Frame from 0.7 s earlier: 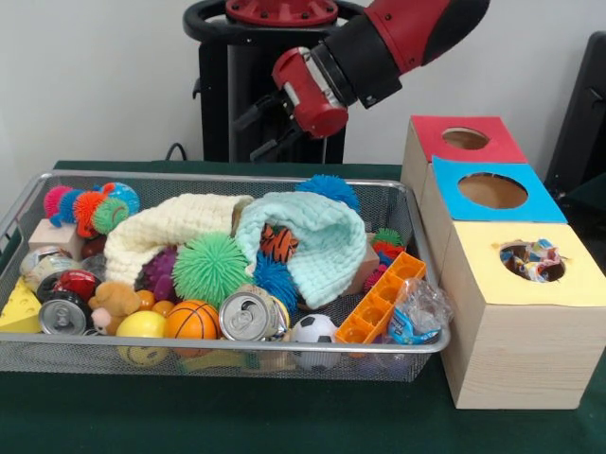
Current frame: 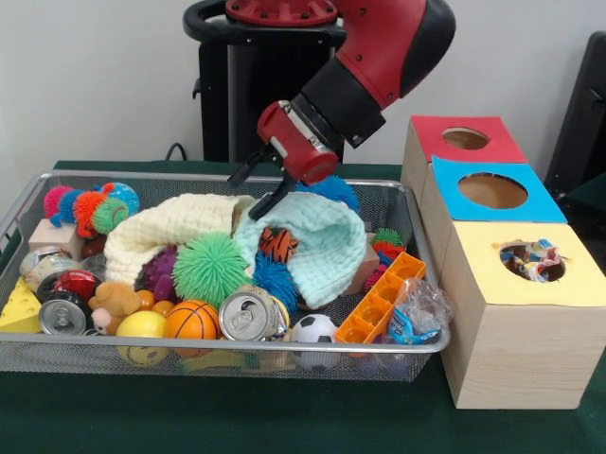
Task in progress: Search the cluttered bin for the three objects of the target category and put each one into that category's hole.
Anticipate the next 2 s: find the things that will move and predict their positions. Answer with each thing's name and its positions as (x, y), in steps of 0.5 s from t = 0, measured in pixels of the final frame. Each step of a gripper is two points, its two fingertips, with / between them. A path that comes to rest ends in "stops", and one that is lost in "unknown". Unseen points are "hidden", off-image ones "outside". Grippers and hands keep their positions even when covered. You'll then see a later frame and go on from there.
light blue knitted cloth: (307, 240) (309, 242) (309, 242) (312, 242) (323, 242)
gripper: (246, 207)/(229, 184) (244, 234)/(227, 213) (239, 242)/(222, 221) (247, 238)/(238, 228) (262, 236)/(262, 236)

